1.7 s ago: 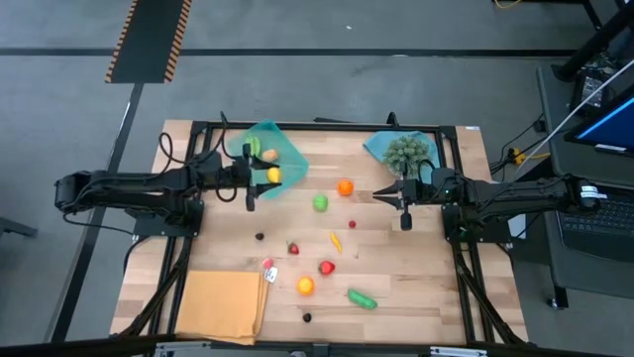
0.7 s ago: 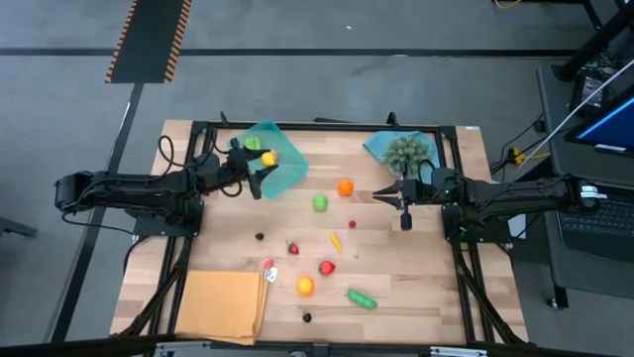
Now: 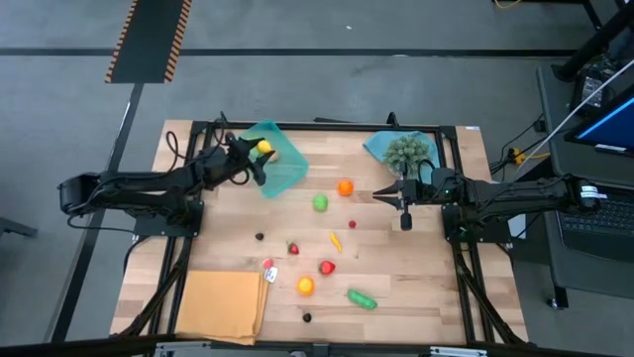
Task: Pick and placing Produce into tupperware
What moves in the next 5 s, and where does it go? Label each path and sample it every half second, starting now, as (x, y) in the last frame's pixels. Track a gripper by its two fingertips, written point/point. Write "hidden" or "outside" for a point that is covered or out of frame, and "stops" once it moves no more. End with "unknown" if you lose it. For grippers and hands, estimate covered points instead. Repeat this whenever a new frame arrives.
robot's left gripper: (265, 139)/(274, 150) (268, 134)/(276, 144) (268, 138)/(275, 148) (266, 145)/(272, 156) (264, 147)/(270, 157) (264, 147)/(270, 157) (269, 160)/(274, 170) (277, 164)/(282, 174) (278, 164)/(284, 178) (279, 158)/(284, 173) (275, 138)/(281, 155)

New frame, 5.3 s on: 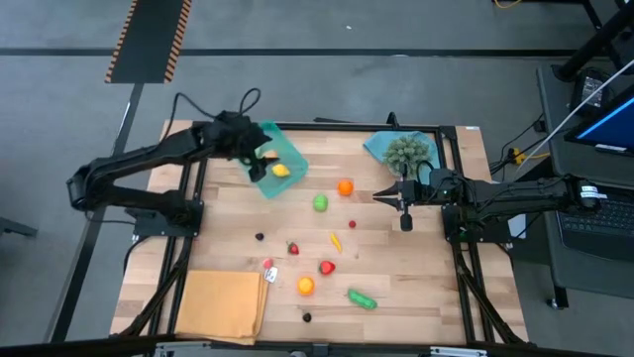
robot's left gripper: (272, 141)/(278, 159) (254, 147)/(261, 165) (264, 176)/(266, 196) (266, 193)/(264, 213) (265, 196)/(264, 215) (259, 208)/(258, 225) (258, 218)/(258, 233) (257, 228)/(256, 243) (261, 226)/(261, 242) stops

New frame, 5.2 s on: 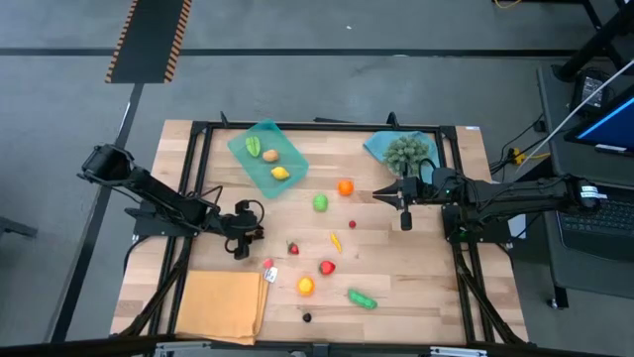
dark berry: (260, 233) (259, 232) (263, 224) (260, 206) (258, 188) (256, 170) (252, 157) (253, 152) (257, 144) (259, 136) (259, 134)
robot's left gripper: (261, 231)/(261, 238) (261, 231)/(262, 236) (267, 222)/(267, 226) (268, 209)/(267, 215) (264, 191)/(265, 197) (258, 166)/(261, 171) (253, 153)/(257, 158) (253, 152)/(256, 156) (258, 138)/(262, 142) (263, 130)/(266, 133) (261, 135)/(263, 138)

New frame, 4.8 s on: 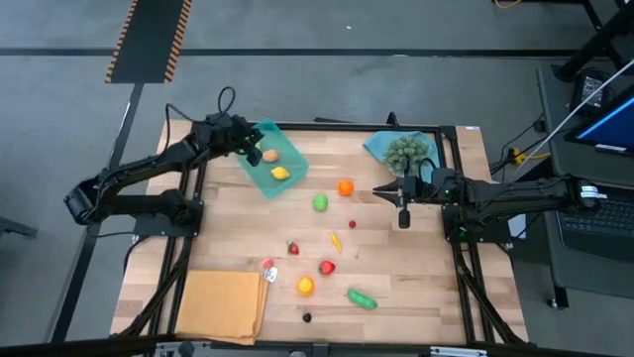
dark berry: (259, 134) hidden hidden hidden hidden hidden hidden hidden hidden (260, 163) (260, 163)
robot's left gripper: (260, 131)/(263, 135) (264, 136)/(266, 140) (261, 141)/(264, 145) (260, 152)/(263, 156) (260, 158)/(263, 161) (262, 164)/(264, 168) (263, 161)/(266, 166) (263, 154)/(268, 161) (267, 141)/(271, 151) (272, 156)/(274, 167) (271, 187)/(271, 198)

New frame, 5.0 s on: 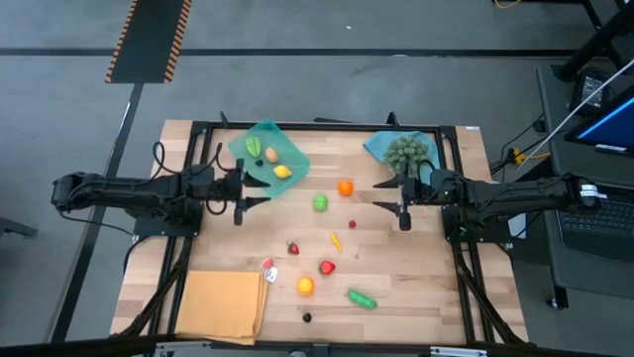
robot's left gripper: (271, 187)/(271, 198) (273, 203)/(272, 215) (270, 210)/(269, 222) stops
robot's right gripper: (373, 203)/(373, 188) (365, 211)/(365, 191) (361, 208)/(364, 189) (353, 203)/(359, 187) (347, 202)/(354, 187) (339, 199)/(347, 184) (335, 194)/(343, 179) (339, 197)/(347, 182) (334, 197)/(341, 182) stops

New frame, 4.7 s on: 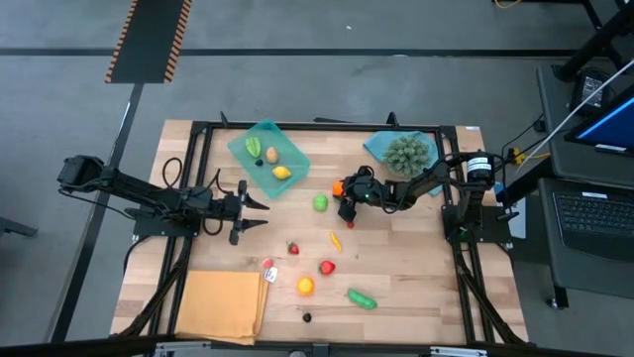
robot's left gripper: (270, 210)/(269, 222) (270, 210)/(269, 222) (270, 208)/(269, 220) (270, 206)/(269, 218) (270, 204)/(268, 215) (271, 194)/(271, 213) (286, 185)/(291, 198) (304, 186)/(309, 198) (309, 188)/(316, 195) (325, 194)/(329, 198) (333, 193)/(336, 199)
robot's right gripper: (334, 196)/(340, 184) (334, 195)/(340, 184) (331, 191)/(337, 179) (337, 182)/(343, 169) (337, 189)/(342, 174) (337, 189)/(342, 174) (336, 191)/(340, 175) (330, 197)/(332, 180) (329, 202)/(330, 185) stops

